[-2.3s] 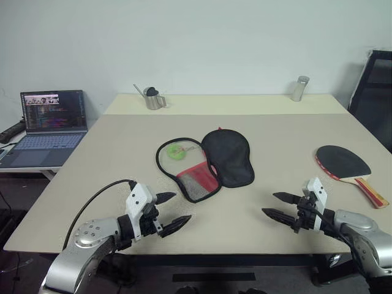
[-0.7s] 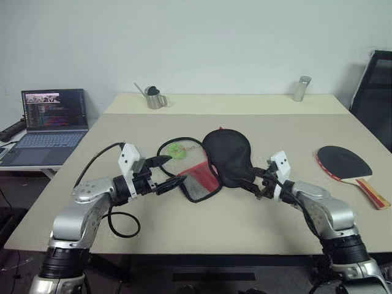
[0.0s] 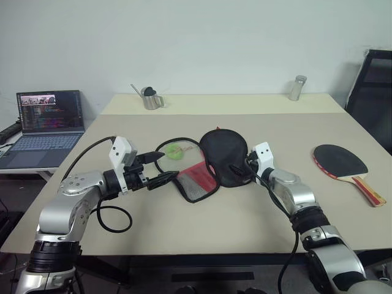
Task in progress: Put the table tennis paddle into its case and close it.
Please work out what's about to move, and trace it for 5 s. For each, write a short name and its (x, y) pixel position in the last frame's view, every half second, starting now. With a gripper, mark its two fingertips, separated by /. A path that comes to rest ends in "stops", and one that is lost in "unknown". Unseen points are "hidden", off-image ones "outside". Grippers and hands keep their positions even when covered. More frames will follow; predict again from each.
table tennis paddle: (345, 168) (344, 168) (342, 167) (338, 165) stops
black and red paddle case: (205, 164) (205, 164) (202, 164) (197, 159) (213, 153) (225, 152) (226, 155) stops
green zipper pull charm: (174, 152) (173, 152) (171, 152) (170, 153) (188, 145) (201, 140) stops
left gripper: (165, 154)/(179, 172) (164, 155)/(178, 173) (162, 156)/(177, 175) (165, 154)/(179, 174) (176, 152)/(189, 175) (183, 153)/(195, 177) (184, 156)/(195, 178) (183, 157)/(195, 179) (183, 158)/(195, 180) (203, 156)/(213, 180) (216, 156)/(224, 183)
right gripper: (243, 156)/(230, 166) (244, 154)/(231, 162) (238, 159)/(231, 165) (230, 157)/(226, 161) (240, 154)/(237, 158) (250, 156)/(247, 160) (253, 159)/(249, 163) (258, 158)/(250, 164) (284, 154)/(265, 161) (336, 158)/(315, 167) (360, 169)/(339, 181)

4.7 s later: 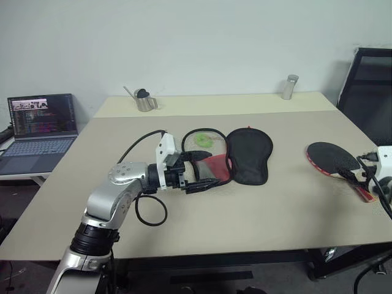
table tennis paddle: (337, 165) (337, 165) (321, 164) (318, 164) (315, 161) (305, 146) (258, 140) (249, 146) stops
left gripper: (213, 154)/(221, 180) (218, 157)/(227, 184) (217, 157)/(226, 184) (217, 157)/(225, 184) (216, 159)/(224, 185) (215, 160)/(223, 186) (215, 160)/(224, 187) (214, 162)/(223, 189) (214, 161)/(223, 189) (202, 159)/(213, 183) (176, 152)/(189, 171)
right gripper: (358, 160)/(337, 170) (361, 175)/(340, 187) (331, 173)/(308, 187) (325, 170)/(309, 178) (323, 171)/(313, 176) (314, 160)/(307, 164) (266, 156)/(260, 159) (257, 159)/(251, 162) (256, 158)/(245, 162) (254, 155)/(238, 164) (252, 151)/(236, 167)

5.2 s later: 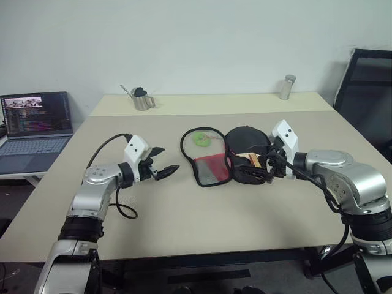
black and red paddle case: (225, 156) (227, 156) (230, 156) (237, 152) (247, 151) (251, 152) (251, 153) (250, 153) (249, 153) (246, 152) (243, 151)
left gripper: (165, 149)/(180, 165) (169, 154)/(184, 167) (182, 158)/(197, 168) (202, 141)/(216, 154) (225, 144)/(239, 155) (226, 142)/(240, 156) (201, 139)/(214, 155) (192, 137)/(205, 154) (191, 135)/(205, 152) (190, 138)/(204, 154) (189, 143)/(202, 159)
right gripper: (251, 149)/(235, 168) (250, 150)/(234, 169) (254, 151)/(239, 170) (262, 152)/(247, 170) (270, 155)/(254, 172) (278, 153)/(259, 166) (281, 149)/(263, 157) (275, 150)/(259, 156) (264, 153)/(255, 156) (258, 155)/(254, 157) (256, 156)/(251, 159)

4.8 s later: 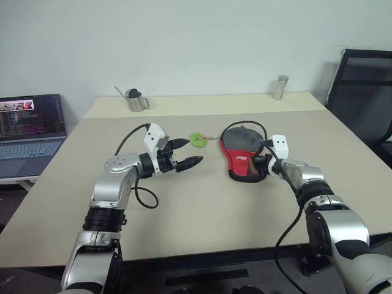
table tennis paddle: (243, 148) (239, 149) (226, 160) (214, 179) (214, 195) (212, 197) (213, 198) (213, 198) (213, 198) stops
black and red paddle case: (244, 151) (239, 153) (225, 165) (213, 185) (214, 203) stops
green zipper pull charm: (198, 140) (196, 140) (192, 142) (188, 149) (186, 160) (186, 160) (186, 160) (186, 160) (187, 159) stops
left gripper: (190, 141)/(203, 157) (186, 149)/(198, 167) (181, 165)/(190, 186) (179, 180)/(186, 203) (179, 190)/(184, 215) (179, 190)/(184, 216) (178, 194)/(183, 219) (176, 184)/(184, 205) (167, 159)/(181, 173) (178, 149)/(193, 159) (179, 157)/(194, 162)
right gripper: (256, 156)/(252, 159) (252, 158)/(247, 161) (237, 170)/(233, 172) (225, 189)/(221, 192) (225, 205)/(222, 209) (224, 208)/(221, 211) (241, 208)/(222, 211) (229, 179)/(214, 190) (208, 184)/(194, 199) stops

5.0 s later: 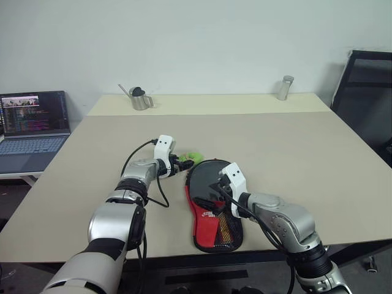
green zipper pull charm: (190, 159) (191, 159) (189, 156) (195, 150) (207, 146) hidden (250, 155) (246, 166) stops
left gripper: (179, 157)/(194, 162) (187, 159)/(190, 162) (186, 156)/(188, 158) (193, 149)/(195, 151) (204, 145)/(207, 147) (229, 146)/(232, 148) (250, 155)/(252, 158) (248, 157)/(254, 166) (213, 137)/(224, 151) (206, 154)/(216, 173) (212, 165)/(222, 183)
right gripper: (208, 186)/(193, 200) (210, 184)/(194, 198) (213, 183)/(197, 195) (215, 184)/(200, 197) (216, 186)/(201, 199) (217, 188)/(202, 201) (216, 189)/(201, 203) (214, 189)/(199, 203) (212, 187)/(198, 202) (239, 163)/(221, 177) (252, 154)/(235, 162)

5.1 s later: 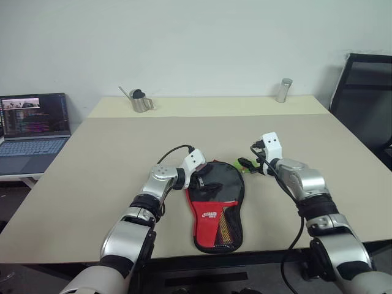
table tennis paddle: (216, 199) (216, 199) (216, 199) (216, 199) (217, 199) (219, 200) (222, 201) (226, 203) (230, 206) stops
black and red paddle case: (216, 206) (216, 206) (216, 206) (216, 206) (217, 207) (218, 207) (221, 208) (225, 211) (229, 214) stops
green zipper pull charm: (245, 165) (246, 165) (246, 166) (249, 164) (255, 166) (263, 176) (268, 193) (270, 220) (269, 238) (264, 245) (258, 252)
left gripper: (214, 167)/(223, 185) (214, 168)/(224, 187) (219, 173)/(228, 191) (222, 175)/(231, 194) (223, 175)/(232, 195) (224, 176)/(234, 195) (227, 177)/(237, 196) (232, 179)/(241, 199) (236, 182)/(244, 203) stops
right gripper: (254, 153)/(238, 159) (251, 158)/(236, 166) (245, 162)/(240, 165) (246, 161)/(243, 162) (254, 162)/(251, 164) (262, 172)/(259, 174) (267, 188)/(265, 191) (269, 216)/(267, 220) (271, 238)/(268, 241) (267, 244)/(264, 248) (260, 253)/(256, 257)

